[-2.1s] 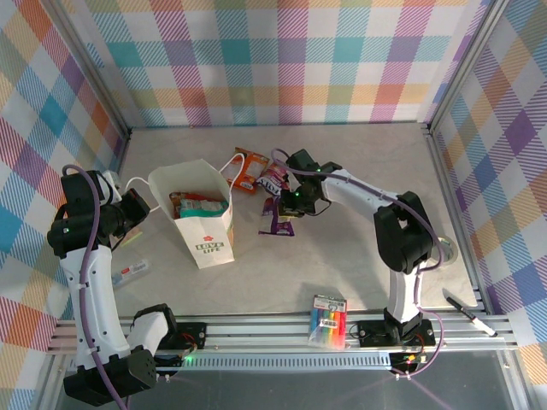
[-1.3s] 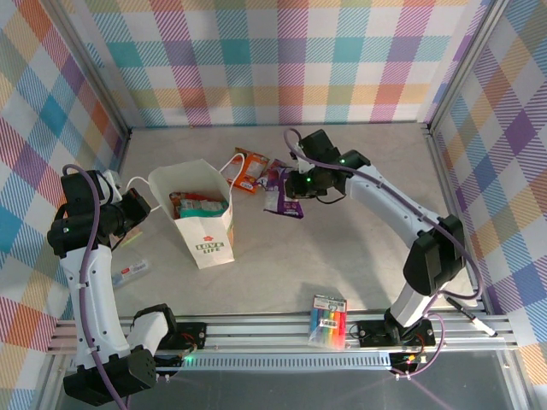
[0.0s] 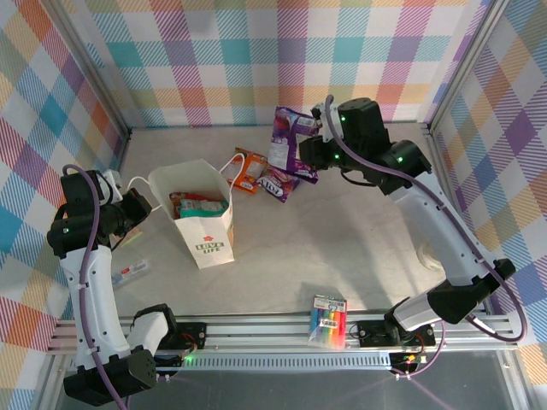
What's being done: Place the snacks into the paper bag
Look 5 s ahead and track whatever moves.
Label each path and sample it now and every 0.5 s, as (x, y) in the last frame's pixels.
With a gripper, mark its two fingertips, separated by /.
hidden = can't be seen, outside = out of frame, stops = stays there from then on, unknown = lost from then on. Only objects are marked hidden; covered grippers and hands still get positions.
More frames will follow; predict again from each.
purple snack pouch with white label: (295, 145) (281, 131) (246, 131) (215, 142) (205, 154) (202, 163) (198, 174) (195, 183) (194, 190) (202, 204) (204, 205)
robot's right gripper: (300, 149)/(303, 148) (289, 138)/(292, 137) (254, 137)/(256, 136) (221, 143)/(223, 142) (214, 156)/(216, 155) (211, 164)/(213, 163) (206, 175)/(208, 174) (203, 182)/(205, 181) (200, 190)/(203, 188) (197, 191)/(203, 187) (202, 190)/(213, 181)

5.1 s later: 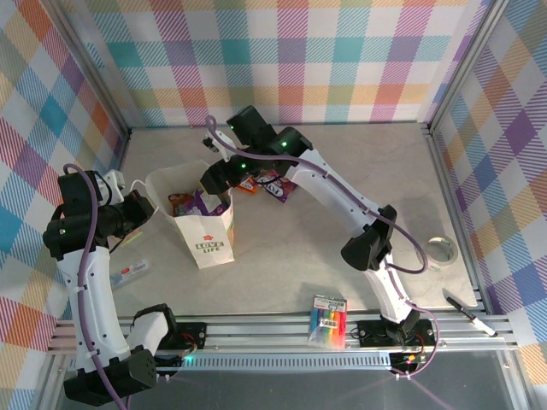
robot's right gripper: (203, 188)/(215, 180) (213, 176)/(225, 166) (240, 177)/(253, 166) (291, 166)/(310, 162) (307, 170)/(328, 175) (303, 172)/(322, 183) (298, 174)/(315, 185) (293, 172)/(310, 184) (291, 171)/(307, 183) (289, 170)/(304, 182) (288, 169)/(302, 181)

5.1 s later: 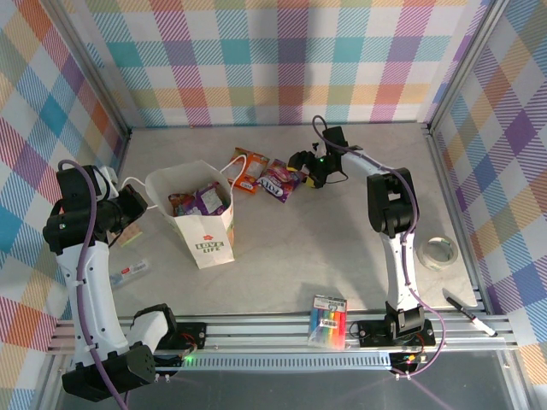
pink and purple Fox's candy pouch: (279, 180) (278, 180) (277, 180) (279, 183) (287, 187) (294, 185) (302, 179) (300, 174) (297, 165) (292, 155) (284, 152)
robot's right gripper: (288, 169)/(302, 181) (290, 172)/(298, 180) (292, 176)/(295, 179) (294, 179)/(296, 180) (303, 177)/(304, 178) (306, 172)/(306, 173) (307, 164)/(307, 164) (305, 160)/(305, 160) (299, 151)/(299, 151) (296, 142)/(296, 142) (291, 137)/(291, 137)

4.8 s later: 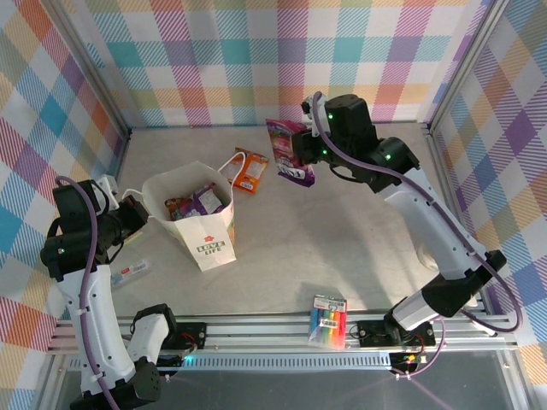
pink and purple Fox's candy pouch: (291, 152) (272, 153) (253, 153) (232, 157) (211, 166) (194, 166) (188, 176) (190, 187) (189, 192) (190, 198) (194, 203)
robot's right gripper: (293, 140)/(294, 140) (284, 135)/(285, 135) (266, 140)/(266, 139) (242, 145)/(243, 145) (218, 154)/(218, 153) (202, 153)/(202, 152) (193, 164)/(193, 163) (193, 173)/(194, 173) (189, 179)/(189, 179) (188, 186)/(196, 182) (197, 187)/(212, 178)

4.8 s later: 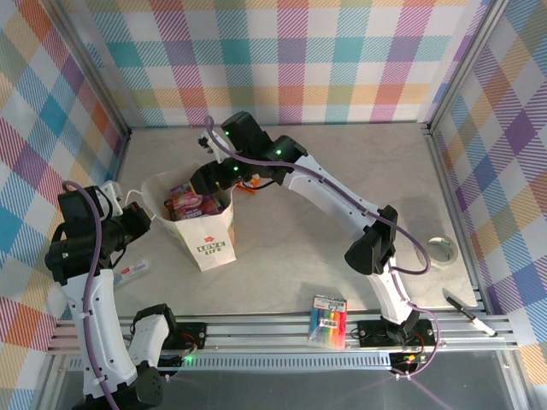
pink and purple Fox's candy pouch: (194, 203) (195, 202) (195, 200) (195, 200) (202, 200) (229, 196) (245, 193) (229, 201) (224, 203) stops
white paper bag: (195, 215) (195, 215) (195, 215) (195, 215) (202, 216) (228, 212) (242, 207) (227, 213) (223, 215) stops
robot's left gripper: (144, 217)/(144, 217) (144, 217)/(144, 217) (143, 216)/(144, 216) (142, 214)/(142, 214) (145, 199)/(146, 198) (182, 185)/(182, 184) (200, 174)/(200, 174) (181, 189)/(181, 189) (174, 197)/(175, 196) (165, 202)/(178, 198) (164, 203)/(180, 198)
robot's right gripper: (192, 189)/(205, 182) (207, 175)/(223, 163) (233, 160)/(253, 150) (235, 161)/(242, 159) (238, 162)/(238, 162) (259, 155)/(259, 155) (281, 155)/(282, 154) (271, 158)/(289, 155) (305, 145)/(327, 148) (282, 165)/(300, 171) (264, 160)/(281, 169)

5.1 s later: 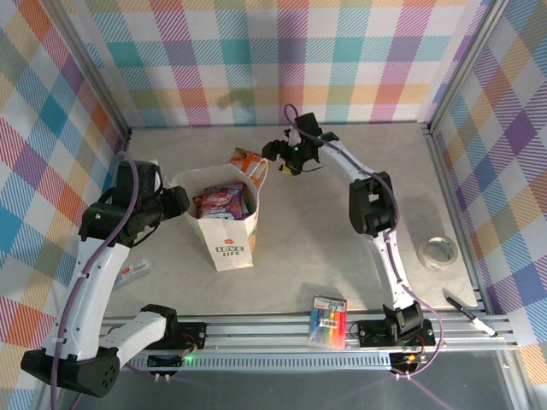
orange snack pouch: (246, 170) (246, 170) (246, 170) (241, 170) (237, 170) (243, 171) (259, 169) (279, 163) (295, 143) (306, 126) (299, 118)
robot's left gripper: (165, 203)/(181, 198) (166, 199)/(182, 194) (165, 198)/(181, 192) (163, 198)/(179, 192) (162, 200)/(178, 195) (161, 203)/(177, 198) (169, 199)/(186, 194) (170, 201)/(187, 196) (163, 201)/(180, 195) (158, 200)/(176, 194) (153, 207)/(171, 200)
robot's right gripper: (262, 159)/(278, 169) (258, 158)/(273, 169) (256, 153)/(269, 165) (249, 155)/(263, 166) (246, 172)/(252, 175) (253, 176)/(254, 176) (273, 168)/(273, 168) (286, 156)/(286, 157) (303, 136)/(303, 136) (316, 122)/(316, 122) (311, 117)/(311, 117)

